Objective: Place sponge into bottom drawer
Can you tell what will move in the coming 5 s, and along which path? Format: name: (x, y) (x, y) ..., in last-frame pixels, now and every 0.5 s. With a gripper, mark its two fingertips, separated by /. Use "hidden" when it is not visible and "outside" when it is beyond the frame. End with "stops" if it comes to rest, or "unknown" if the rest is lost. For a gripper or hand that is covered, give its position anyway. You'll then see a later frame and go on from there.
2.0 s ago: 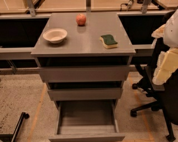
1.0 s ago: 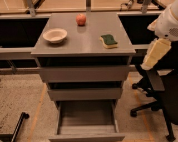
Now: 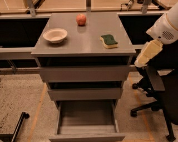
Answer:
robot gripper with yellow fingers: (137, 65)/(147, 32) (131, 58)/(143, 31) (127, 55)/(140, 31) (123, 55)/(140, 35) (119, 52)/(138, 35) (116, 51)/(135, 35) (113, 50)/(133, 35) (108, 49)/(128, 34) (102, 47)/(121, 34) (100, 47)/(118, 35) (101, 46)/(114, 36)

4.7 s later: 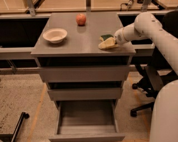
green and yellow sponge: (109, 41) (108, 41) (108, 41) (116, 42) (120, 45) (120, 49) (117, 58) (113, 71) (107, 85) (111, 84) (107, 87)
robot gripper with yellow fingers: (100, 47)/(118, 35) (101, 45)/(112, 37) (103, 44)/(111, 37) (111, 46)/(119, 37) (116, 50)/(123, 40) (117, 53)/(123, 43) (113, 62)/(120, 52) (110, 75)/(116, 65) (104, 90)/(110, 80) (107, 89)/(114, 78) (103, 91)/(110, 81)

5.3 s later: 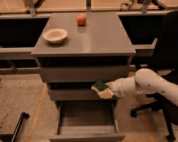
green and yellow sponge: (102, 89) (103, 91) (102, 92) (98, 96) (94, 101) (93, 104) (93, 105) (93, 107) (93, 108) (93, 110) (93, 113)
robot gripper with yellow fingers: (99, 94)/(105, 84) (100, 96)/(106, 85) (99, 97)/(105, 87) (95, 100)/(101, 91) (92, 105)/(97, 96) (90, 108)/(96, 99) (90, 109)/(96, 99) (90, 111)/(96, 102) (90, 112)/(96, 104) (90, 114)/(96, 106) (90, 116)/(96, 108)

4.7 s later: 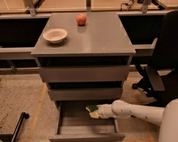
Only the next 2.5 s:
green and yellow sponge: (93, 111) (93, 114) (92, 117) (92, 120) (92, 122) (92, 125)
robot gripper with yellow fingers: (90, 115)/(96, 106) (90, 117)/(96, 109) (89, 120)/(95, 113) (89, 122)/(95, 115) (87, 124)/(96, 115) (86, 125)/(97, 115)

